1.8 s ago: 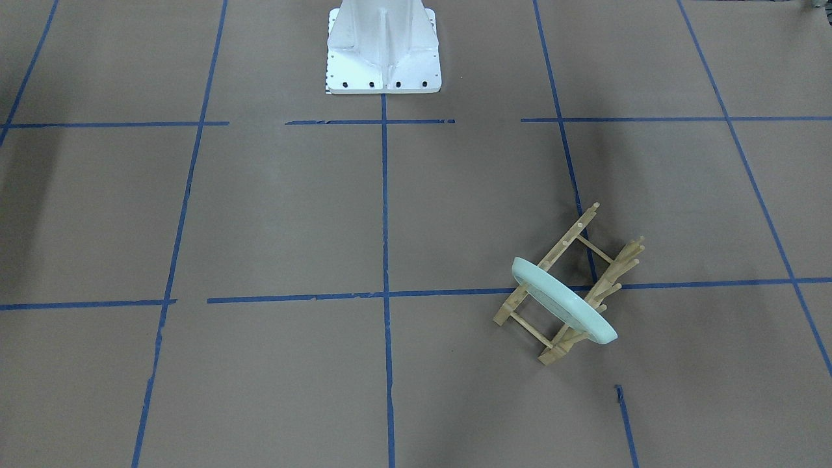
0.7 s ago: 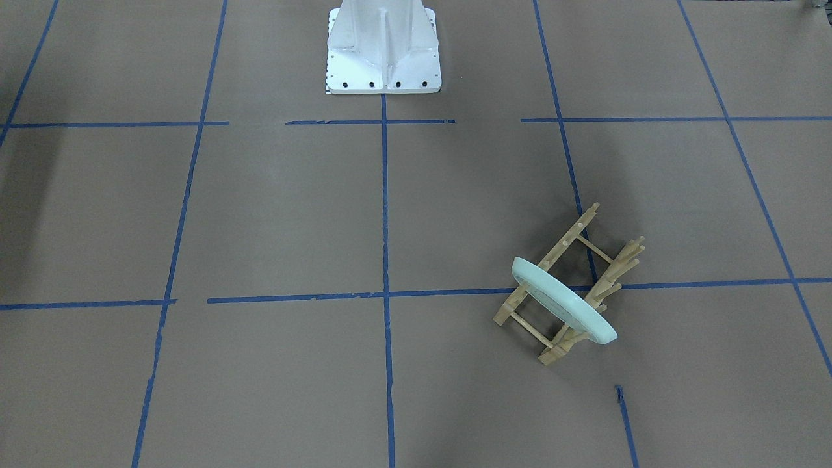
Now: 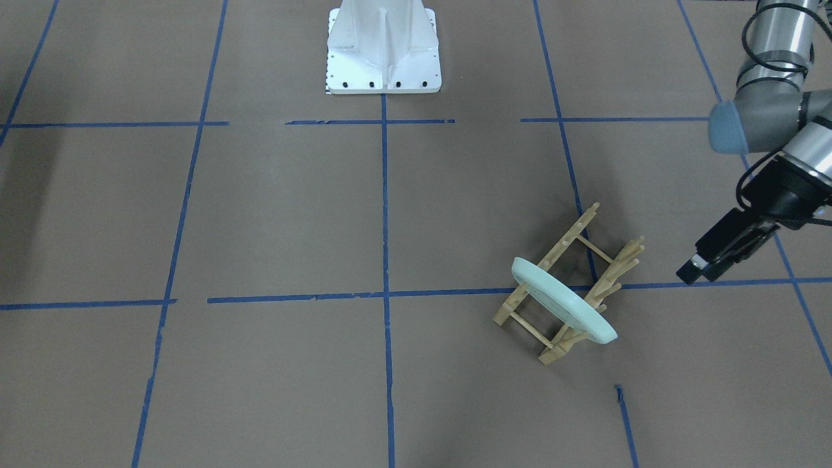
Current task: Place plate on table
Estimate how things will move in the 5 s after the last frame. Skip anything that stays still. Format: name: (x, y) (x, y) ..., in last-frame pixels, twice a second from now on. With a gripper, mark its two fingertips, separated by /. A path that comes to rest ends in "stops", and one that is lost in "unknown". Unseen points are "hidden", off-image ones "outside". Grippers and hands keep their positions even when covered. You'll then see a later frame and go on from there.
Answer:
pale green plate: (563, 300) (563, 300) (563, 300) (563, 300) (562, 301) (563, 303) (591, 300) (646, 261) (611, 219) (525, 175) (498, 180)
robot's left gripper: (713, 275)/(690, 275) (632, 276)/(623, 286) (583, 275)/(571, 285) (561, 281)/(549, 288) (552, 291)/(544, 296) (550, 293)/(549, 293) (586, 284)/(586, 284) (665, 244)/(665, 244) (623, 191)/(622, 191) (501, 156)/(499, 155) (449, 159)/(446, 159)

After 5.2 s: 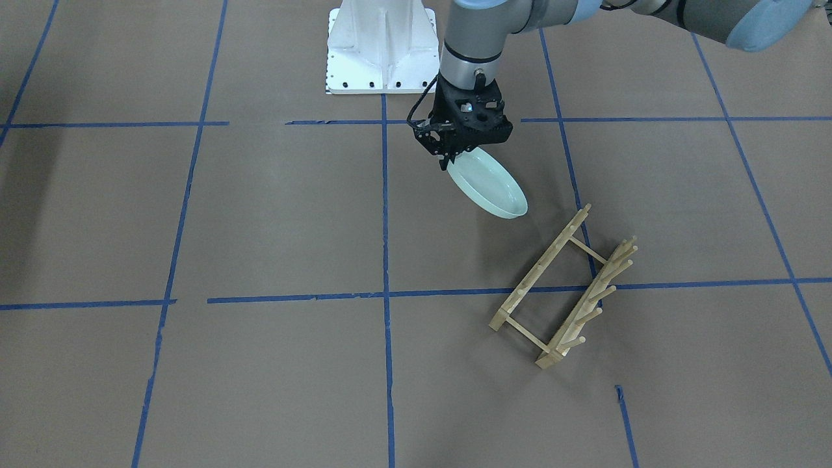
pale green plate: (487, 182) (500, 189) (512, 195) (522, 201) stops
robot's left gripper: (446, 166)/(443, 166) (472, 176)/(469, 177) (482, 181)/(479, 181) (493, 172)/(456, 171) (551, 178)/(493, 170) (735, 205)/(662, 184) outside/(823, 206) outside outside outside outside

